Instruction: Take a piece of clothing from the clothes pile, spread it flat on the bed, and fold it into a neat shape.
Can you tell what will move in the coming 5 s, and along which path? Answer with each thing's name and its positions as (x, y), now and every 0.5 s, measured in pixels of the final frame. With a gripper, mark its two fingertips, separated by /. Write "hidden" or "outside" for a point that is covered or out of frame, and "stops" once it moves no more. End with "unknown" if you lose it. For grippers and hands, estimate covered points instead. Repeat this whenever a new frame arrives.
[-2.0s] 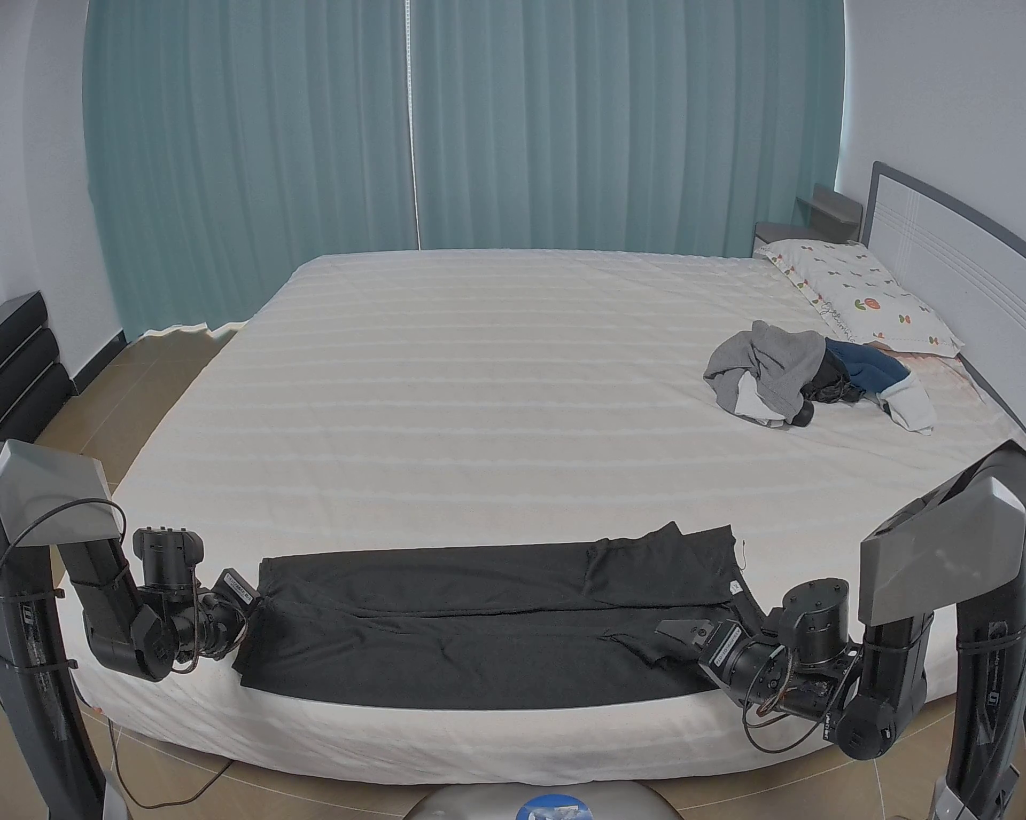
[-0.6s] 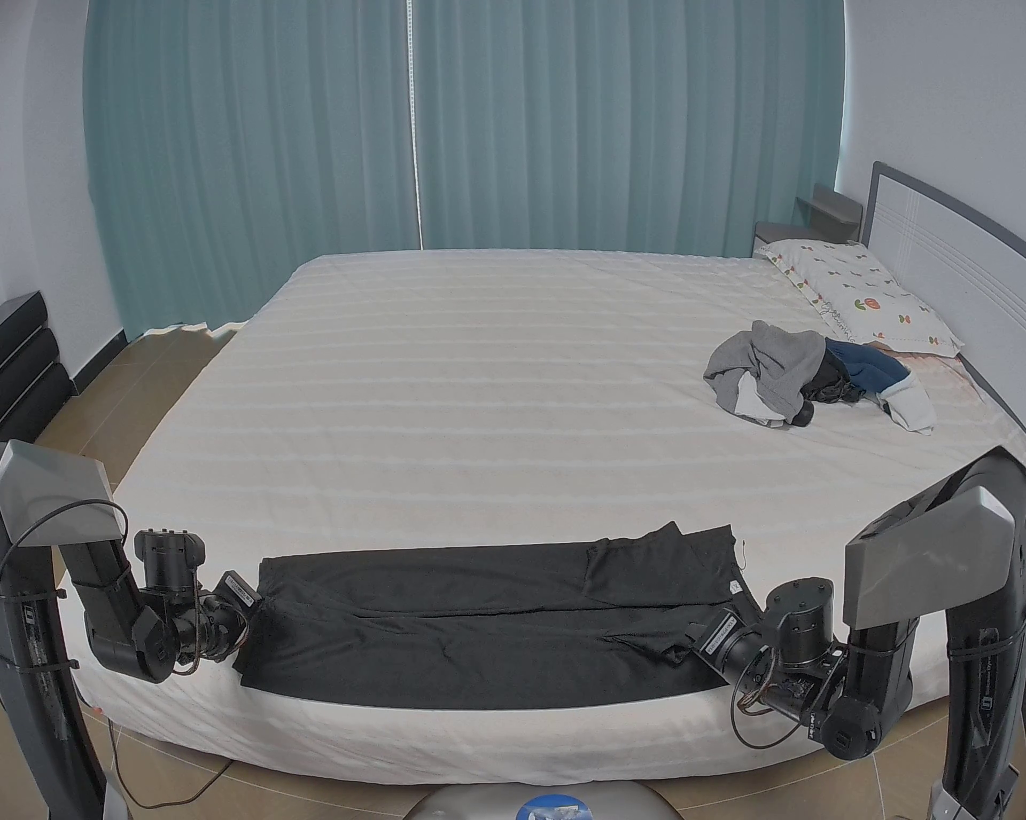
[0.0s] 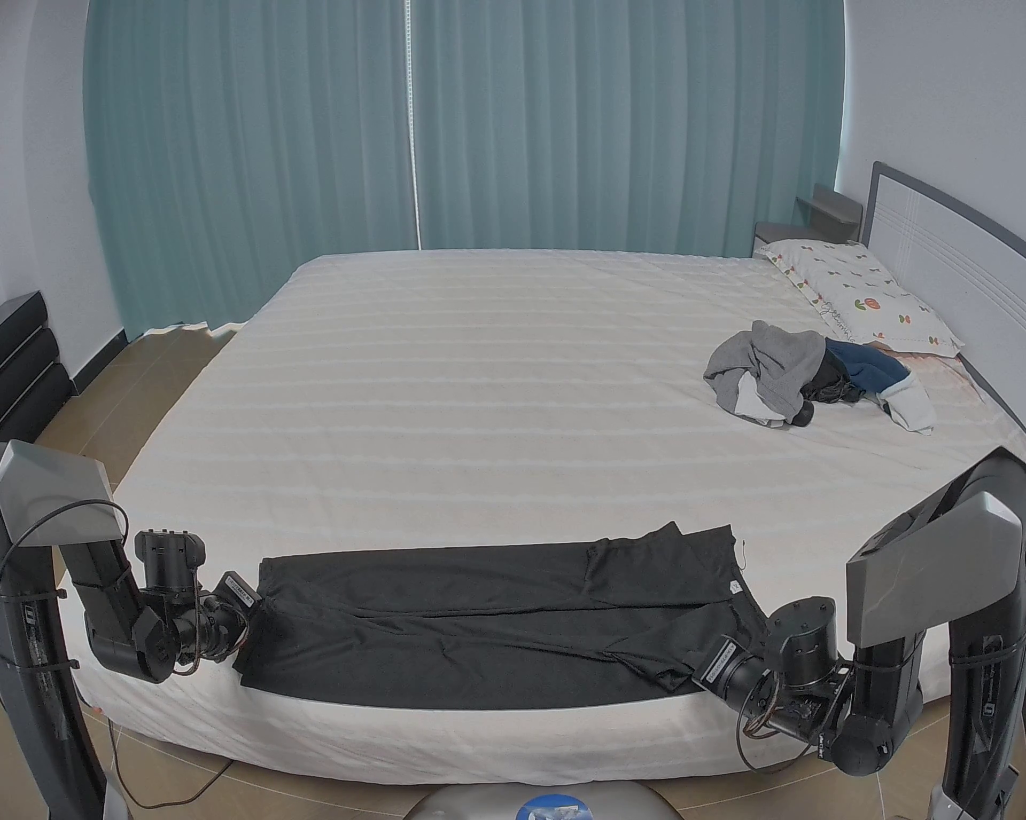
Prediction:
black trousers: (507, 621) (507, 621) (507, 621) (507, 622) (507, 623) (507, 624) (502, 630) (481, 651) (479, 653) (493, 654) (515, 659)
robot's left gripper: (256, 609)/(258, 606) (257, 611)/(258, 608) (256, 611)/(259, 608) (256, 611)/(259, 608) (255, 607)/(257, 604) (230, 575)/(232, 572) (233, 569)/(234, 566) (235, 562)/(236, 559) (231, 562)/(232, 558) (226, 561)/(228, 558) (234, 571)/(235, 567)
robot's right gripper: (690, 650)/(693, 652) (680, 627)/(729, 660) (682, 564)/(723, 605) (685, 607)/(728, 643) (691, 569)/(731, 608) (718, 510)/(735, 570) (717, 531)/(734, 589) (710, 549)/(730, 606) stops

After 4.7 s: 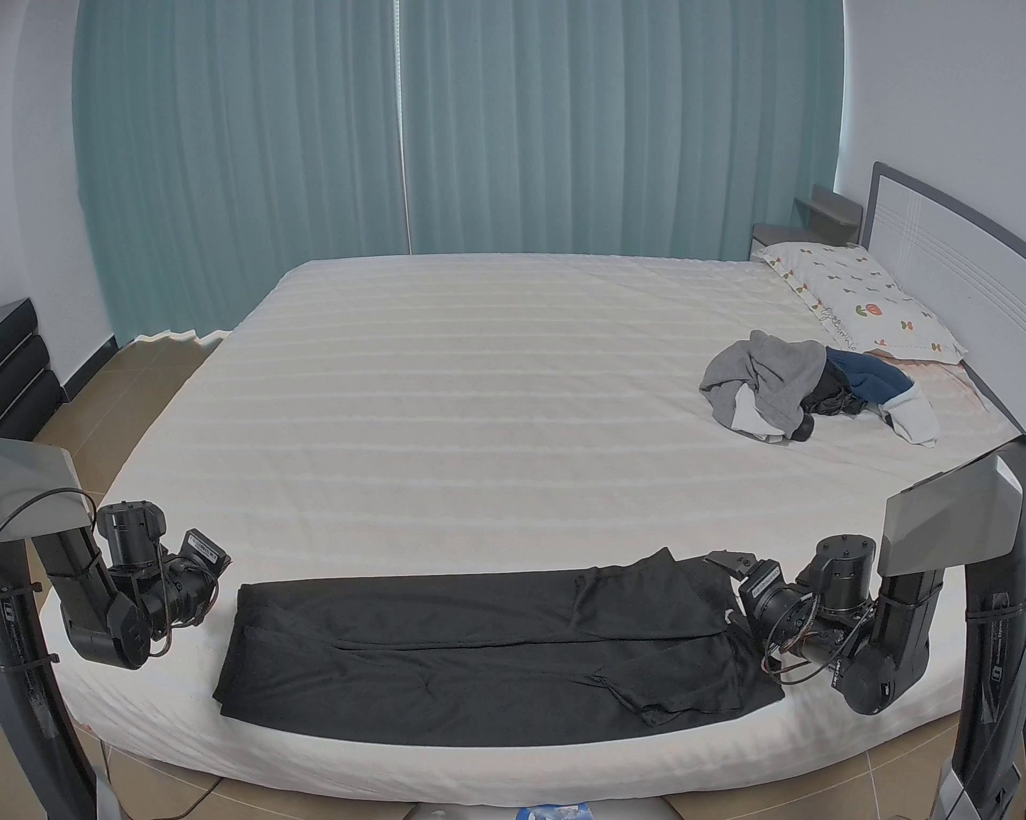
black trousers: (502, 655) (523, 662) stops
robot's left gripper: (226, 562)/(228, 559) (239, 583)/(244, 573) (246, 639)/(285, 592) (262, 641)/(285, 617) (257, 644)/(260, 642) (252, 655)/(261, 650) (223, 625)/(271, 588) (247, 599)/(293, 561) (271, 604)/(286, 590) (264, 582)/(266, 580) (257, 582)/(259, 579)
robot's right gripper: (712, 551)/(732, 608) (712, 550)/(732, 607) (712, 554)/(732, 611) (712, 555)/(732, 612) (712, 555)/(733, 612) (712, 555)/(733, 611) (713, 554)/(733, 611) (708, 559)/(730, 615) (706, 561)/(729, 616) (707, 534)/(737, 581) (719, 508)/(757, 548)

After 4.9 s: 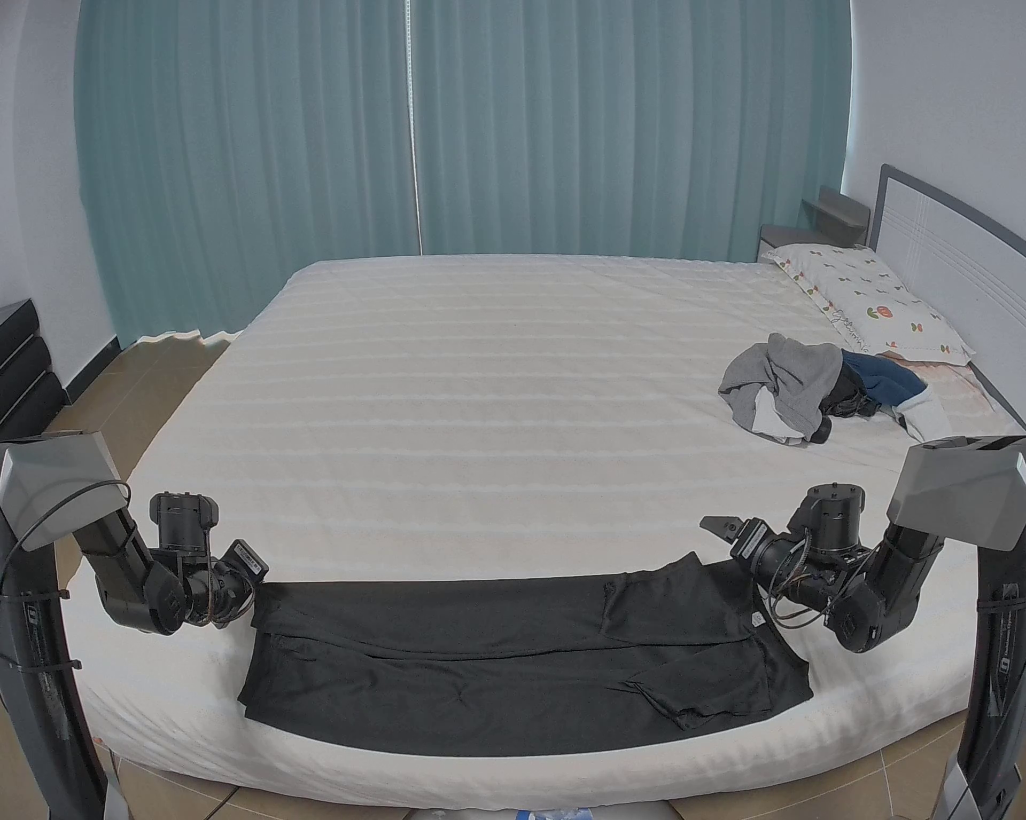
black trousers: (526, 660) (526, 659) (527, 659) (527, 655) (527, 656) (527, 657) (527, 644) (526, 634) stops
robot's left gripper: (257, 581)/(260, 578) (257, 586)/(260, 583) (258, 587)/(260, 585) (256, 586)/(259, 584) (240, 606)/(275, 561) (239, 596)/(273, 546) (241, 600)/(276, 550) (237, 598)/(284, 566) (257, 606)/(309, 593) (258, 610)/(313, 599) (283, 615)/(306, 611)
robot's right gripper: (709, 515)/(747, 556) (728, 527)/(766, 564) (731, 541)/(744, 554) (743, 521)/(746, 524) (732, 512)/(757, 538) (746, 538)/(775, 582) (749, 572)/(772, 623) (745, 582)/(769, 632) (744, 585)/(769, 635) (741, 589)/(767, 637) (738, 592)/(766, 639)

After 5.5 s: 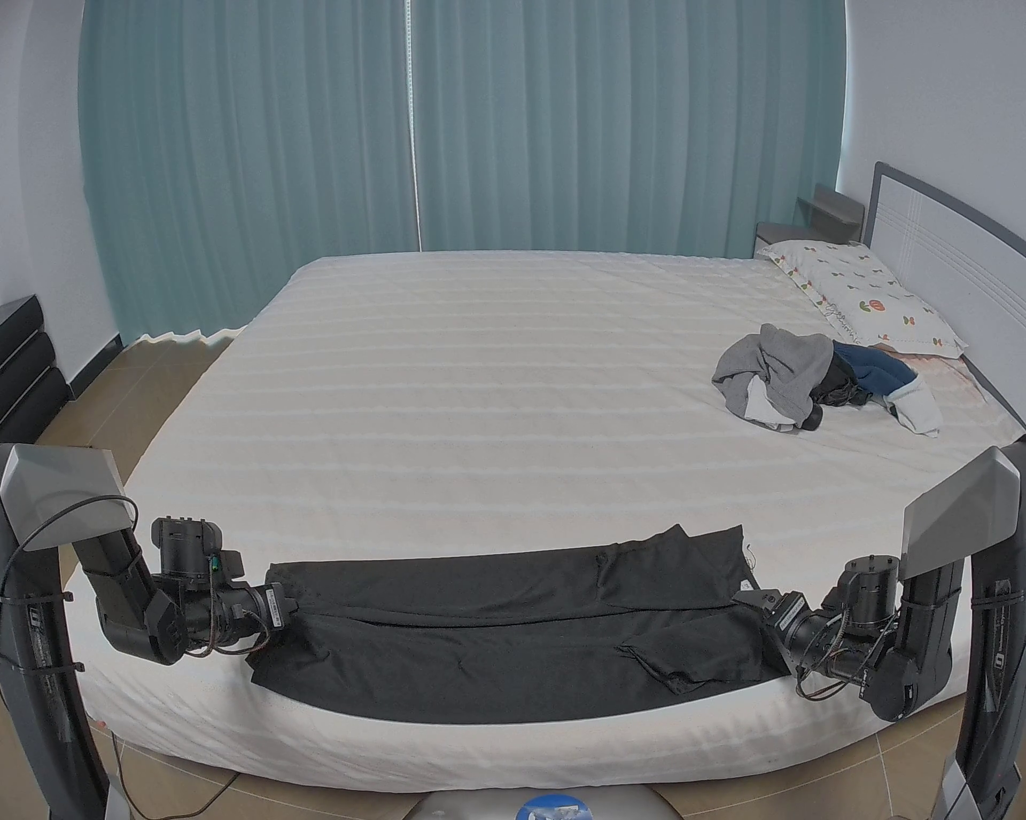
black trousers: (524, 629) (524, 628) (521, 610) (505, 607) (489, 604) (455, 604) (418, 604) (379, 606) (375, 608) (371, 610) (410, 613)
robot's left gripper: (289, 605)/(293, 604) (289, 603)/(293, 602) (290, 601)/(294, 600) (301, 577)/(304, 575) (316, 566)/(320, 564) (358, 566)/(363, 564) (411, 555)/(416, 554) (443, 548)/(449, 546) (409, 564)/(476, 531) (334, 548)/(384, 492) (273, 551)/(304, 489)
robot's right gripper: (739, 591)/(766, 639) (739, 591)/(766, 639) (739, 591)/(766, 638) (738, 590)/(766, 638) (739, 589)/(766, 637) (738, 589)/(766, 637) (737, 591)/(765, 638) (737, 591)/(765, 639) (737, 593)/(765, 640) (737, 594)/(765, 641) (718, 571)/(755, 610)

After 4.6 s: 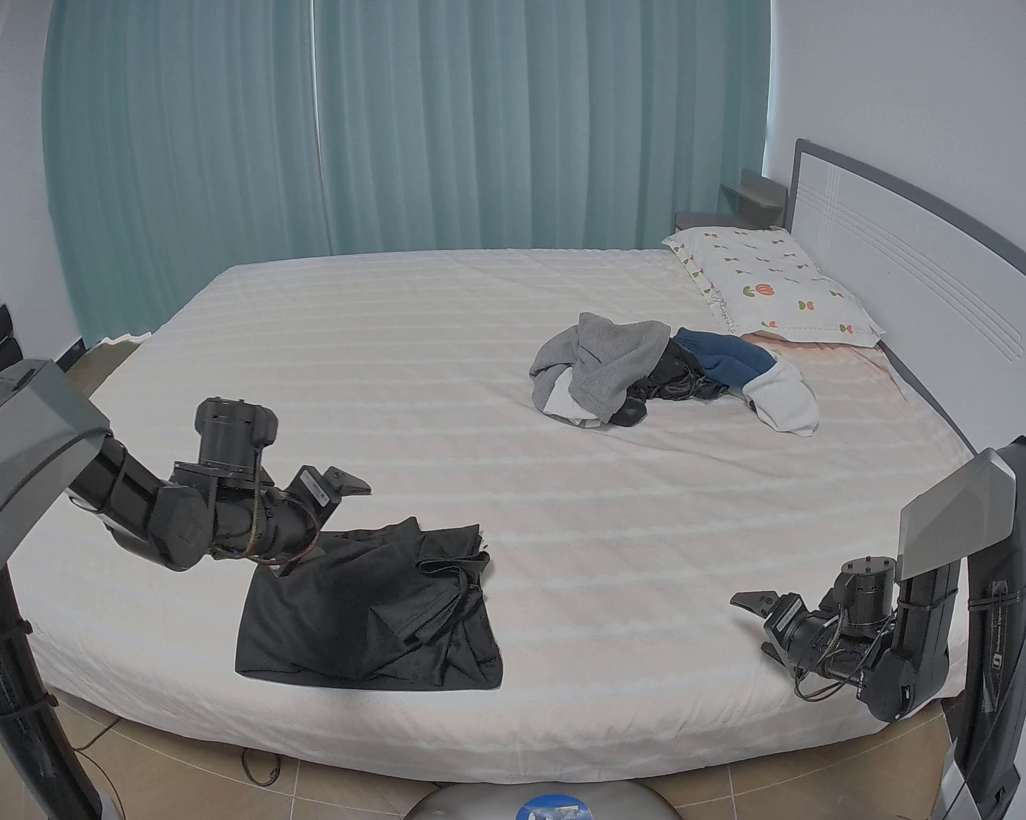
black trousers: (370, 610) (420, 613) (481, 616) (540, 618) (559, 620) stops
robot's left gripper: (321, 551)/(366, 492) (270, 555)/(300, 494) (271, 575)/(299, 515) (274, 585)/(303, 526) stops
robot's right gripper: (738, 592)/(766, 639) (709, 569)/(750, 606) (643, 573)/(697, 596) (607, 593)/(665, 611) (607, 611)/(666, 628) (632, 620)/(640, 622) (683, 632)/(686, 633) (712, 643)/(714, 643) (704, 623)/(753, 626) (674, 546)/(723, 565) (606, 560)/(658, 589)

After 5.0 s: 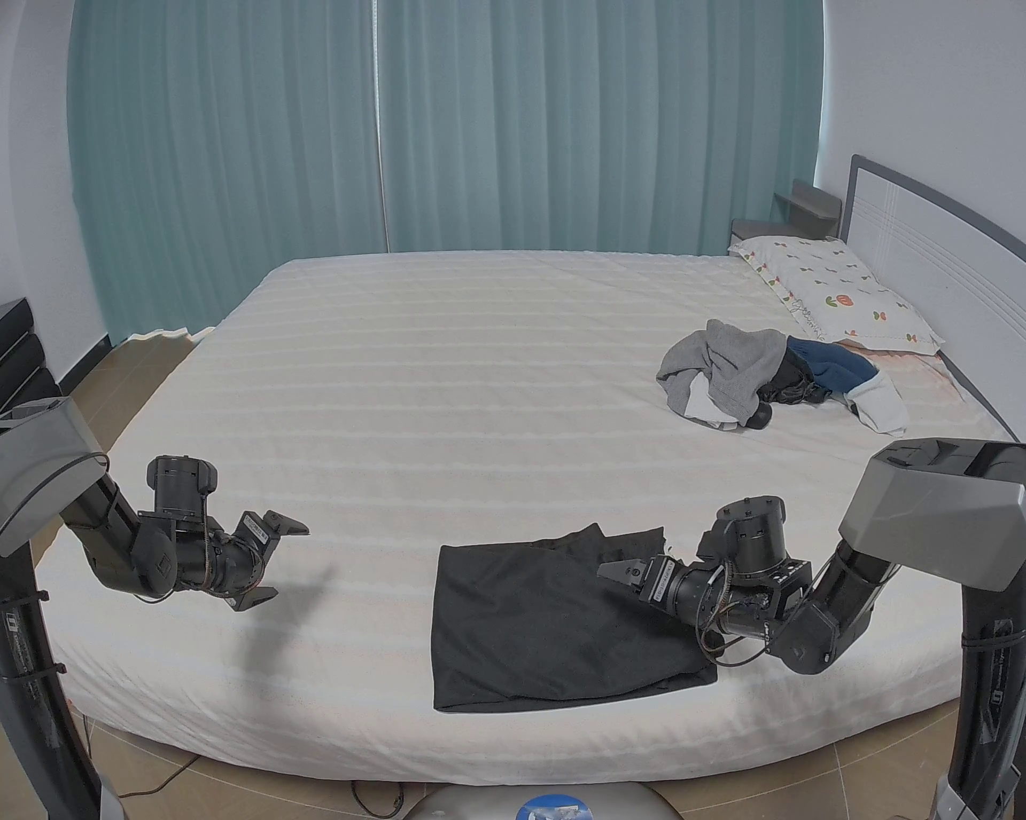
robot's left gripper: (276, 590)/(306, 532) (277, 590)/(309, 533) (278, 590)/(309, 533) (278, 590)/(309, 534) (278, 591)/(309, 535) (306, 589)/(343, 533) (411, 566)/(462, 519) (429, 577)/(481, 535) (436, 572)/(439, 569) (421, 563)/(424, 560) (418, 568)/(421, 565)
robot's right gripper: (606, 560)/(658, 589) (597, 538)/(649, 569) (647, 501)/(694, 536) (646, 507)/(694, 538) (684, 525)/(686, 526) (685, 518)/(687, 520) (679, 521)/(681, 523) (677, 523)/(679, 525) (681, 520)/(683, 522) (679, 515)/(681, 517) (672, 519)/(675, 523)

